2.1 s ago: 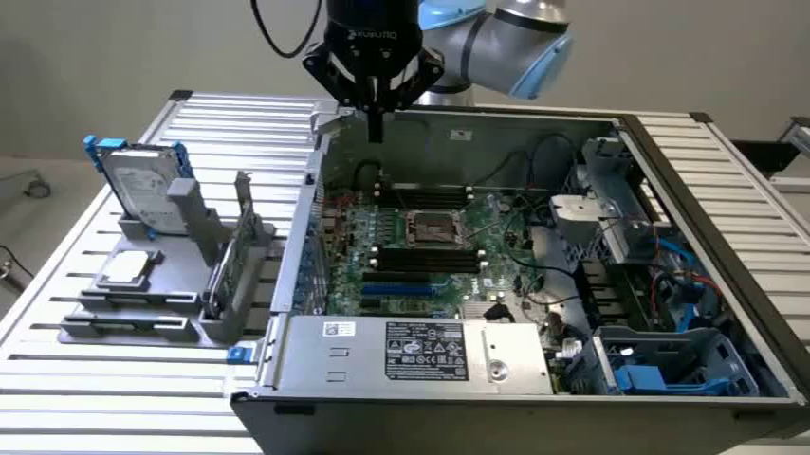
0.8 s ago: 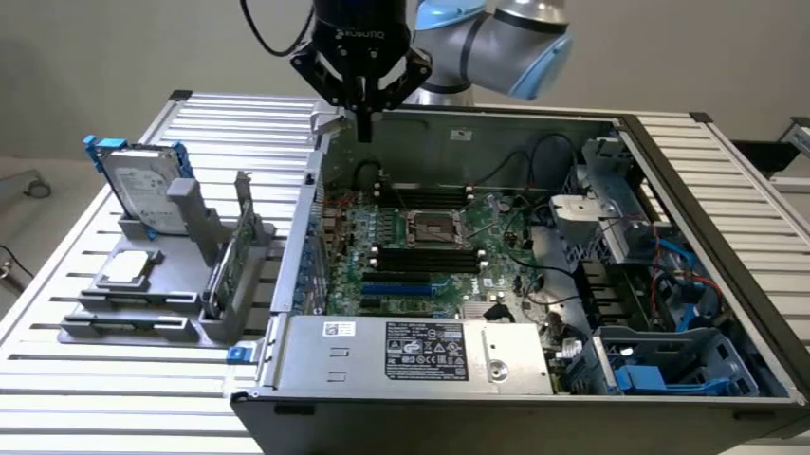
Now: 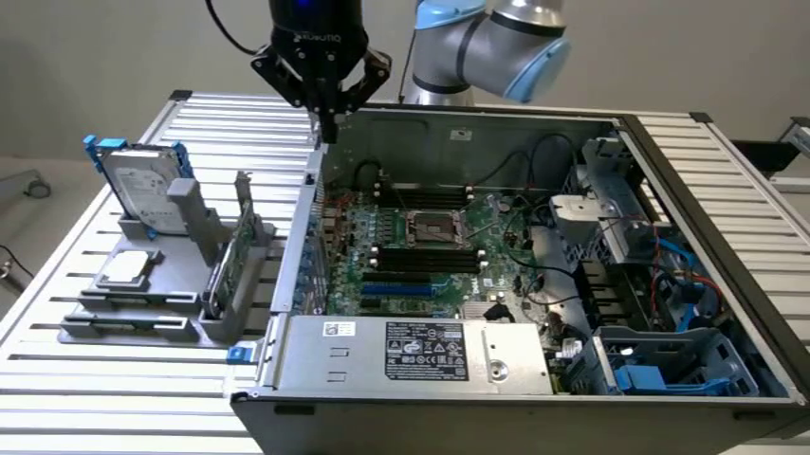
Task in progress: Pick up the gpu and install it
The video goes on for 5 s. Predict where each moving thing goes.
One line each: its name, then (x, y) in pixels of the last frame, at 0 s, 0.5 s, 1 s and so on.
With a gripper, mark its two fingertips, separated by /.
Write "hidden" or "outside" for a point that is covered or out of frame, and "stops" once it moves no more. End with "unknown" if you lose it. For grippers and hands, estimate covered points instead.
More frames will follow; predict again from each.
gripper: (331, 138)/(331, 138) (311, 140)/(310, 140) (290, 142)/(290, 142) (270, 145)/(270, 145) (249, 147)/(249, 147) (229, 149)/(228, 149) (219, 152)/(219, 152) stops

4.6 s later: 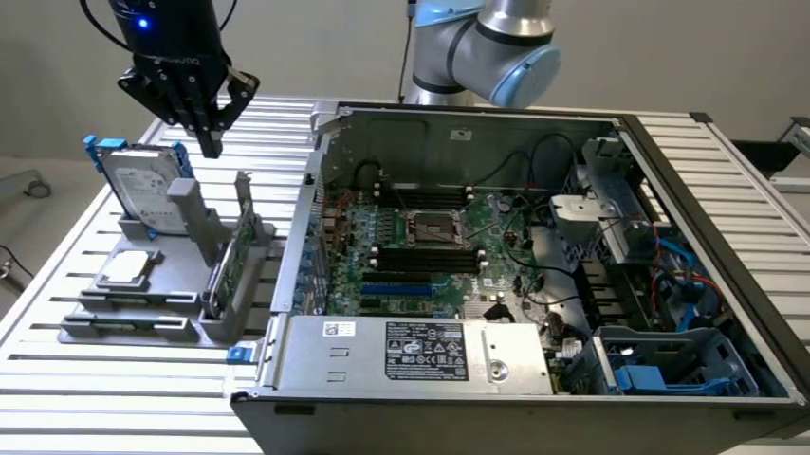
gripper: (214, 154)/(213, 154) (214, 154)/(213, 154) (218, 155)/(209, 154) (226, 155)/(200, 153) (229, 163)/(200, 161) (229, 171)/(200, 169) (229, 181)/(199, 179) (230, 191)/(200, 189) (231, 200)/(201, 199) (232, 207)/(203, 205) (234, 214)/(205, 212)

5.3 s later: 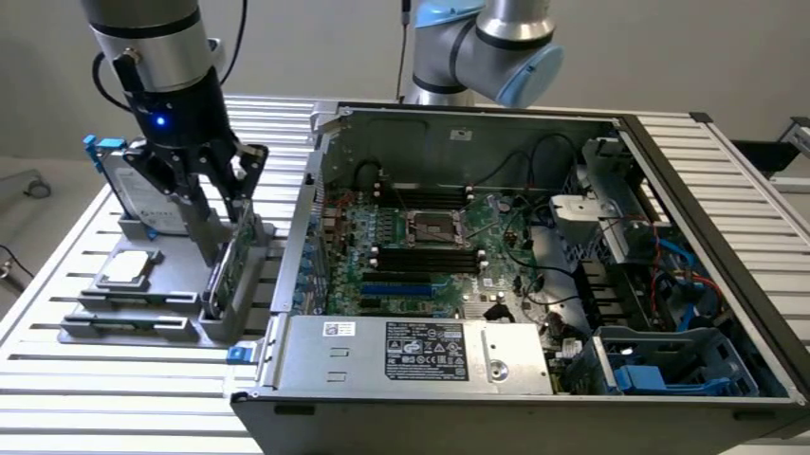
gripper: (235, 218)/(206, 216) (236, 224)/(208, 223) (238, 230)/(210, 229) (238, 236)/(210, 235) (237, 244)/(209, 243) (237, 254)/(209, 253) stops

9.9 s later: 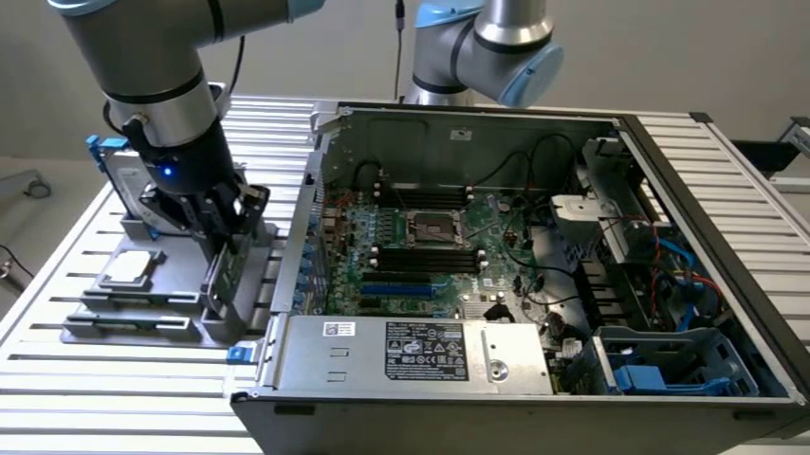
graphics card: (229, 255) (228, 252) (227, 246) (225, 240) (221, 228) (216, 216) (212, 204) (218, 194) (231, 185) (244, 176) (259, 168)
gripper: (234, 248)/(221, 248) (234, 244)/(221, 243) (234, 239)/(220, 239) (232, 232)/(218, 232) (228, 222)/(214, 221) (223, 208)/(208, 207) (218, 193)/(202, 192) (216, 177)/(199, 177) (226, 161)/(209, 161) (246, 150)/(229, 150) (268, 141)/(250, 141)

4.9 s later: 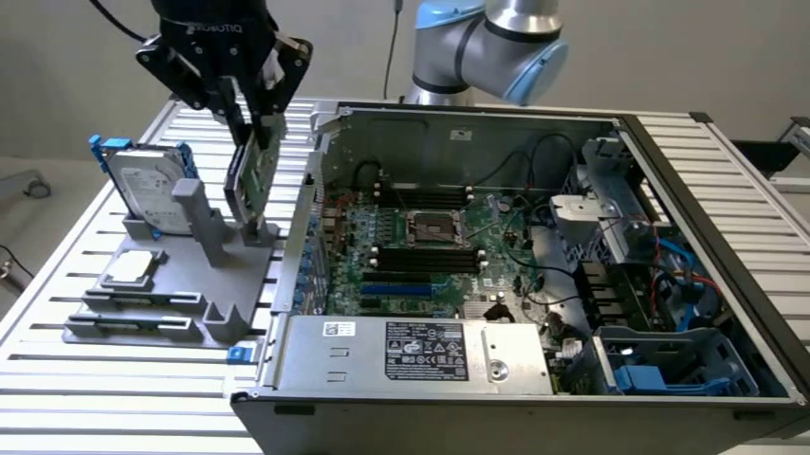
graphics card: (254, 168) (277, 166) (300, 164) (323, 162) (346, 160) (371, 165) (396, 174) (420, 181) (441, 186) (449, 188) (449, 188)
gripper: (263, 143)/(246, 142) (286, 135)/(268, 134) (309, 129)/(291, 128) (333, 130)/(315, 129) (358, 137)/(340, 137) (382, 145)/(364, 145) (405, 154)/(388, 153) (427, 161)/(411, 161) (448, 165)/(432, 165) stops

